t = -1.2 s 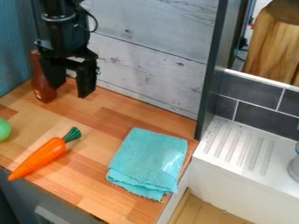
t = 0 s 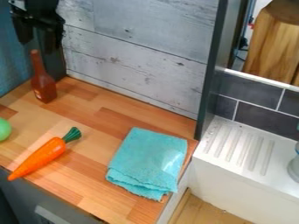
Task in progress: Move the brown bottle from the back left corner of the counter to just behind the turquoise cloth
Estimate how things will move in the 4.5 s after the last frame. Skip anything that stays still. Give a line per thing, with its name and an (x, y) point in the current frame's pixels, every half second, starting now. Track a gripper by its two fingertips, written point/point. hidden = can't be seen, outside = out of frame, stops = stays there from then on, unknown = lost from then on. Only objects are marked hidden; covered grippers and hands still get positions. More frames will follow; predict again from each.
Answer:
brown bottle: (43, 80) (43, 80) (43, 80) (41, 78) (39, 74) (69, 68) (94, 90) (114, 108) stops
black robot gripper: (26, 43)/(51, 52) (27, 48)/(52, 56) (29, 56)/(53, 61) (30, 56)/(48, 60) (28, 52)/(39, 55) (56, 43)/(67, 46) (82, 67)/(92, 71) (104, 87)/(114, 90) (105, 87)/(123, 94) (82, 68)/(107, 77)

